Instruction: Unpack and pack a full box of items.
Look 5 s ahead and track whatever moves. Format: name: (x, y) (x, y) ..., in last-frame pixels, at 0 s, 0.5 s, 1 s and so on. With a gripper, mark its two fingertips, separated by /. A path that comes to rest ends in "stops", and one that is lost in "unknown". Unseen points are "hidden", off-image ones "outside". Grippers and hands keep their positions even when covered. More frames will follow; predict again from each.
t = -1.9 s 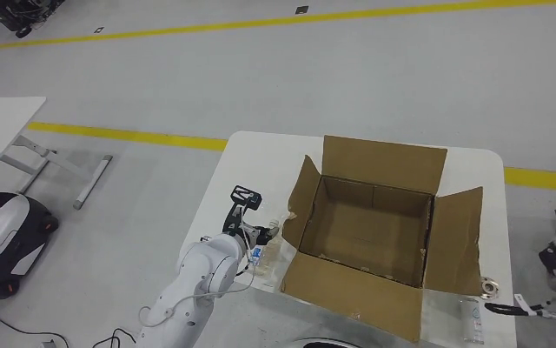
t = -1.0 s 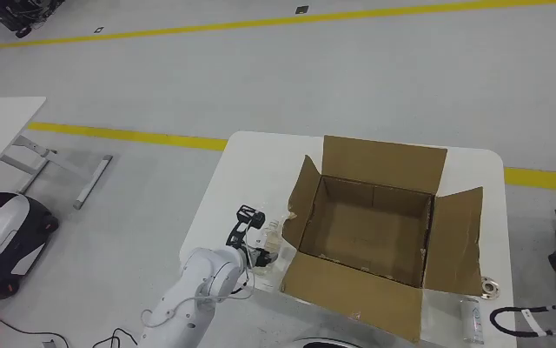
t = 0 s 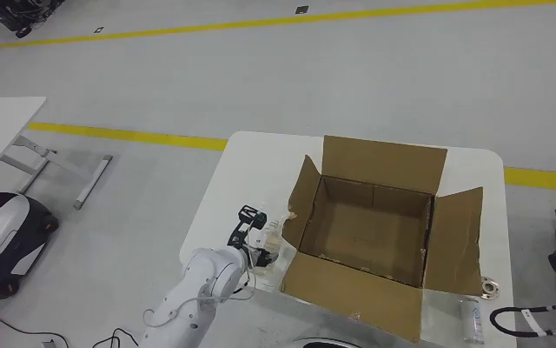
clear water bottle with blue label: (267, 249) (267, 249) (267, 249) (267, 249) (267, 248) (266, 246) (264, 240) (271, 208) (280, 178) (295, 181) (356, 197)
robot's left gripper: (238, 236)/(280, 258) (242, 240)/(282, 260) (239, 242)/(278, 259) (242, 244)/(280, 260) (242, 247)/(278, 259) (247, 250)/(276, 260) (251, 247)/(271, 254) (243, 213)/(268, 219) (267, 186)/(293, 196) (275, 184)/(301, 195) (346, 205)/(371, 225)

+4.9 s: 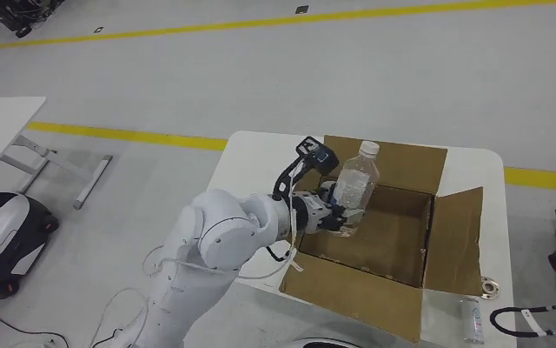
clear water bottle with blue label: (354, 190) (364, 226) (354, 226) (346, 227) (348, 235) (354, 239) stops
robot's left gripper: (338, 193)/(363, 214) (350, 231)/(375, 243) (339, 232)/(364, 241) (331, 230)/(355, 239) (322, 228)/(367, 245) (326, 210)/(370, 247) (313, 203)/(359, 246) stops
robot's right gripper: outside outside outside outside outside outside (545, 265)/(546, 265) (531, 278)/(531, 278) (491, 296)/(492, 296) (477, 304)/(481, 303) (468, 314)/(497, 307)

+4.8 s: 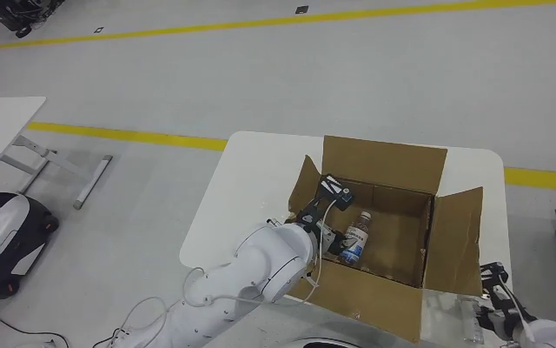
small white spray bottle: (471, 316) (471, 316) (470, 315) (467, 311) (487, 296) (523, 273) (522, 254) (472, 242) (433, 230) (407, 227) (382, 226)
robot's left gripper: (312, 203)/(358, 245) (312, 203)/(358, 245) (312, 203)/(358, 245) (312, 203)/(358, 245) (312, 203)/(358, 245) (312, 203)/(358, 245) (312, 203)/(358, 245) (301, 193)/(349, 231) (276, 181)/(329, 210) stops
robot's right gripper: (469, 309)/(496, 303) (463, 318)/(495, 311) (455, 317)/(491, 308) (456, 315)/(479, 310) (465, 308)/(481, 305) (506, 273)/(526, 273) (525, 250)/(546, 246) (462, 241)/(477, 235) (416, 220)/(428, 221) (406, 220)/(419, 221) (367, 220)/(379, 221)

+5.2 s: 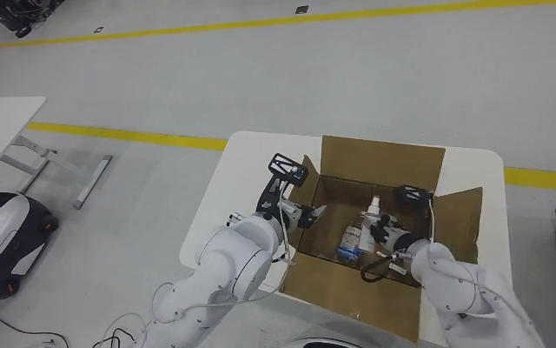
clear water bottle with blue label: (353, 239) (353, 238) (352, 238) (342, 235) (342, 235) (346, 236) (351, 238) stops
small white spray bottle: (370, 225) (370, 242) stops
robot's right gripper: (363, 220)/(375, 222) (364, 233)/(377, 236) (354, 232)/(386, 241) (370, 209)/(419, 218) (486, 217)/(487, 217) (540, 291)/(540, 291) (505, 302)/(505, 302) (508, 290)/(508, 290) (499, 282)/(499, 282) (489, 286)/(502, 280) (479, 295)/(507, 281)

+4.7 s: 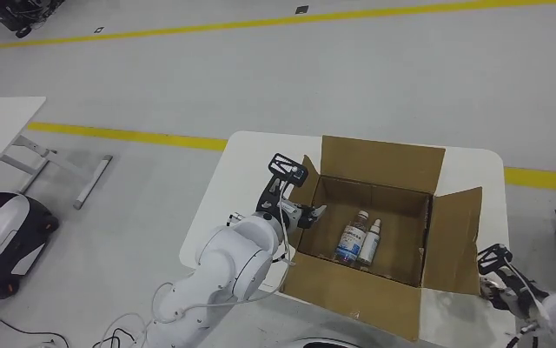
round metal flange: (487, 288) (487, 288) (486, 288) (485, 287) (486, 284) (504, 274) (533, 262) (502, 238) (463, 223) (431, 214) (404, 215)
robot's left gripper: (276, 181)/(328, 211) (276, 181)/(328, 211) (276, 181)/(328, 211) (276, 181)/(328, 211) (276, 181)/(328, 211) (276, 181)/(328, 211) (276, 181)/(328, 211) (276, 181)/(328, 211) (276, 181)/(328, 211) (263, 175)/(317, 198) (262, 175)/(316, 198)
robot's right gripper: (478, 291)/(506, 278) (479, 294)/(505, 281) (475, 294)/(498, 282) (478, 291)/(491, 285) (480, 287)/(490, 282) (505, 278)/(517, 274) (533, 262)/(549, 256) (503, 240)/(518, 231) (452, 226)/(464, 217) (426, 214)/(438, 207) (397, 213)/(407, 207)

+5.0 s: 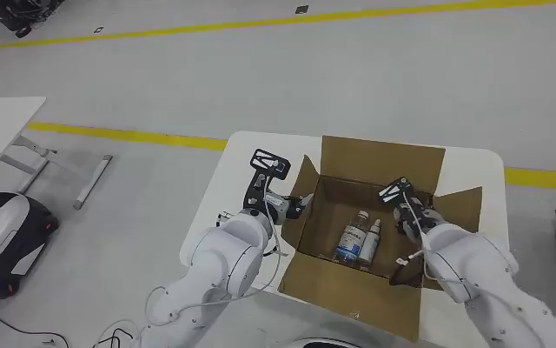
clear water bottle with blue label: (352, 238) (352, 238) (352, 238) (352, 238) (352, 238) (352, 238) (352, 238) (351, 238) (359, 244) (366, 251) (366, 251)
small white spray bottle: (370, 244) (370, 244) (370, 244) (370, 244) (370, 244) (370, 244) (370, 244) (369, 243) (377, 248) (385, 254) (384, 254)
round metal flange: (404, 215) (394, 224) (392, 229) (391, 231) (390, 234) (389, 236) (389, 236) (388, 234) (395, 238) (403, 245) (402, 245)
open cardboard box: (372, 233) (372, 233) (372, 233) (372, 233) (372, 233) (372, 233) (372, 233) (372, 232) (384, 238) (389, 246) (382, 246)
robot's left gripper: (262, 175)/(316, 198) (262, 175)/(316, 198) (262, 175)/(316, 198) (262, 175)/(316, 198) (262, 175)/(316, 198) (262, 175)/(316, 198) (268, 190)/(312, 209) (300, 208)/(300, 208) (308, 214)/(309, 214) (301, 214)/(326, 223) (279, 205)/(328, 221)
robot's right gripper: (397, 213)/(407, 207) (390, 224)/(399, 218) (384, 232)/(402, 221) (377, 218)/(421, 195) (451, 188)/(452, 188) (544, 222)/(545, 222) (526, 245)/(526, 245) (514, 246)/(514, 246) (512, 245)/(513, 245) (491, 246)/(491, 245) (435, 246)/(436, 246)

